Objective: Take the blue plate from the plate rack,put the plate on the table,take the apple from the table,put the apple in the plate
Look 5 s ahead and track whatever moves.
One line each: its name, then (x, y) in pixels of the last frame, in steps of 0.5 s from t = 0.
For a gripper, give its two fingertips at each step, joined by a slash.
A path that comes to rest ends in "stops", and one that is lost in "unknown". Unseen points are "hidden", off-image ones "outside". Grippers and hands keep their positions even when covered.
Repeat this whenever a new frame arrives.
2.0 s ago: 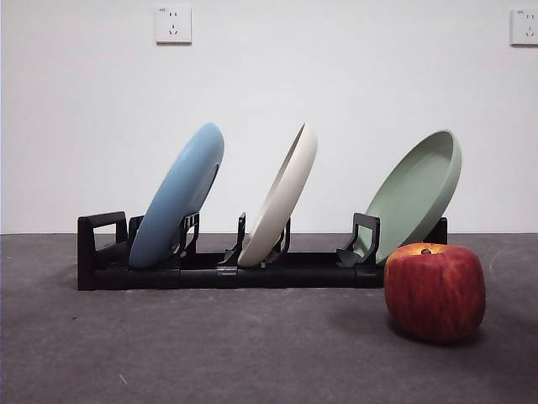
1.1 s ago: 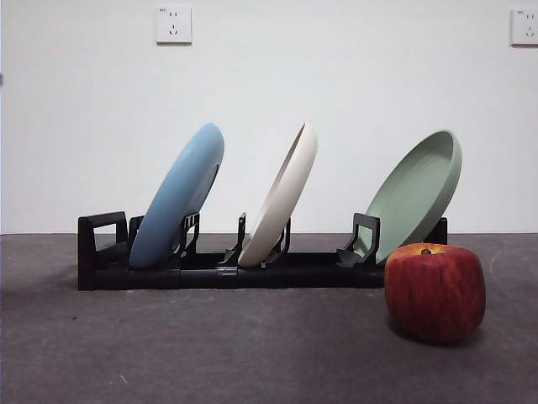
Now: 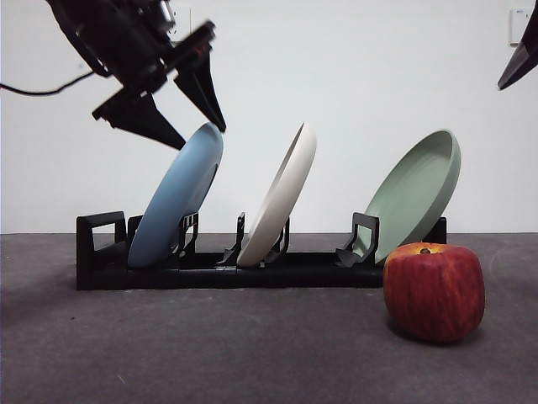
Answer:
blue plate: (177, 196) (180, 190) (167, 108) (137, 19) (154, 108) (200, 257) (218, 311) (223, 327) stops
red apple: (435, 292) (435, 292) (435, 292) (435, 292) (435, 292) (435, 292) (435, 292) (435, 292) (435, 292) (430, 263) (311, 180)
left gripper: (185, 148)/(224, 130) (206, 140)/(218, 143) (206, 115)/(218, 120) outside outside (251, 227)/(267, 251) (252, 215)/(300, 275) outside outside outside outside
right gripper: (499, 88)/(536, 115) (501, 89)/(536, 116) (501, 90)/(536, 117) (503, 92)/(536, 119) (504, 94)/(536, 121) (506, 97)/(536, 125) (503, 96)/(536, 125) (440, 113)/(511, 147) (385, 241)/(480, 241) (377, 269)/(470, 247) (255, 181)/(351, 186)

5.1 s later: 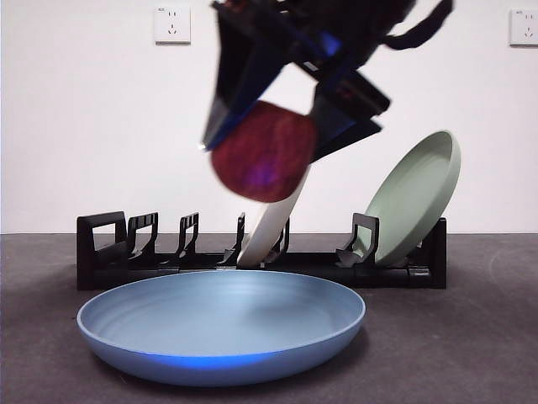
red apple: (263, 151) (246, 291) (243, 289) (243, 287) (235, 288) stops
left gripper: outside outside outside outside outside outside (61, 21)/(67, 13) (19, 41)/(26, 33) outside outside outside
right gripper: (204, 147)/(303, 165) (193, 305)/(282, 289) (187, 293)/(276, 277) (193, 200)/(279, 201) (235, 8)/(314, 57) outside outside (487, 74)/(493, 83) stops

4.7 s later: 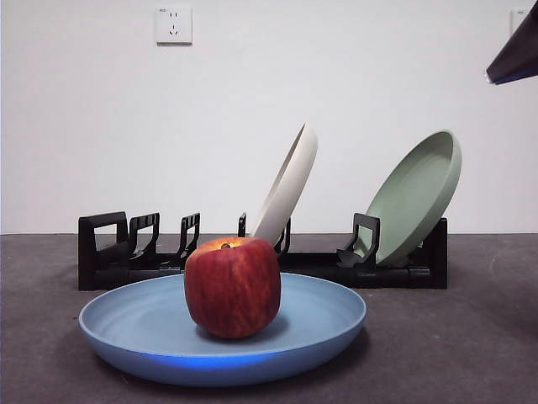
right gripper: (487, 74)/(493, 83) (487, 74)/(493, 83) (508, 70)/(513, 79) outside outside outside outside outside outside outside outside

